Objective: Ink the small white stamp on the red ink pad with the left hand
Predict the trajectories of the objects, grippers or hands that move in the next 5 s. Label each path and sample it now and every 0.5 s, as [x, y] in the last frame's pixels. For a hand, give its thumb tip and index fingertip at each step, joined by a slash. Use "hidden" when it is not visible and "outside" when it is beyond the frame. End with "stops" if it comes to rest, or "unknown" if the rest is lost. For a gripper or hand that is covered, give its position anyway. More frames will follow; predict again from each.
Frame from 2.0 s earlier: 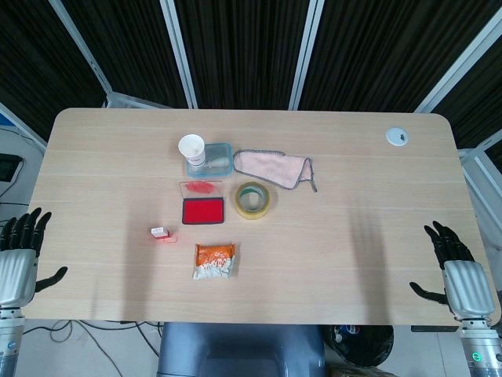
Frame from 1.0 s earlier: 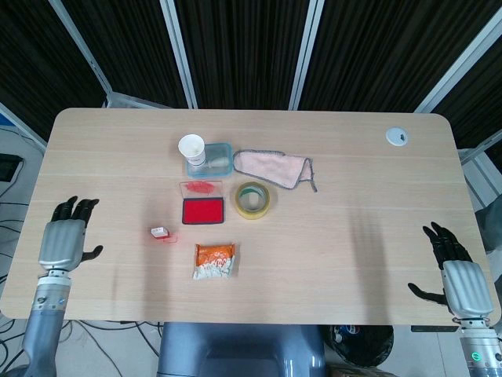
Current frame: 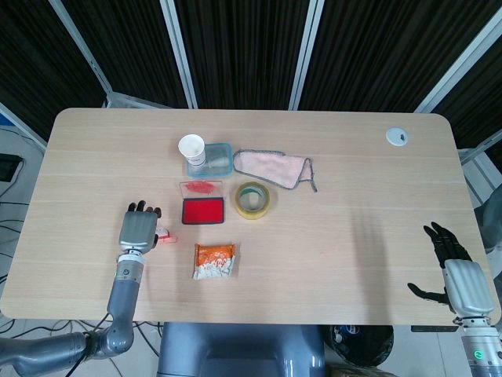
small white stamp: [160, 233] [160, 233] [160, 233] [160, 233] [164, 230] [173, 220] [197, 210] [196, 211] [194, 212] hidden hidden
left robot hand: [156, 235]/[160, 214] [158, 234]/[162, 218] [159, 235]/[163, 221] [160, 235]/[164, 223] [163, 232]/[167, 221] [172, 222]/[179, 210] [195, 212]/[202, 199] [194, 214]/[202, 200] stops

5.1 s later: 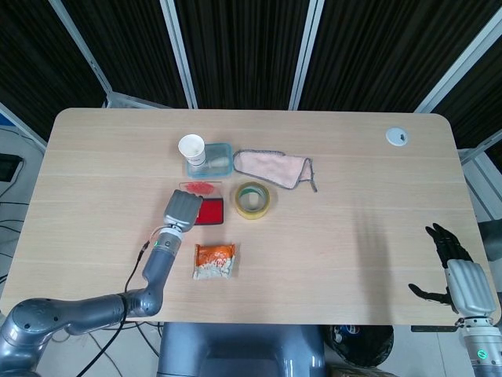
small white stamp: hidden hidden hidden [191, 214] [176, 215] [155, 229] [158, 233] [163, 235] stops
left robot hand: [191, 216]/[200, 203] [190, 217]/[198, 204] [191, 218]/[199, 205] [190, 217]/[198, 203] [174, 218]/[183, 203] [153, 232]/[162, 217] [156, 235]/[165, 221] [162, 237]/[171, 223] [164, 238]/[173, 223] [163, 238]/[172, 222] [162, 237]/[169, 215]

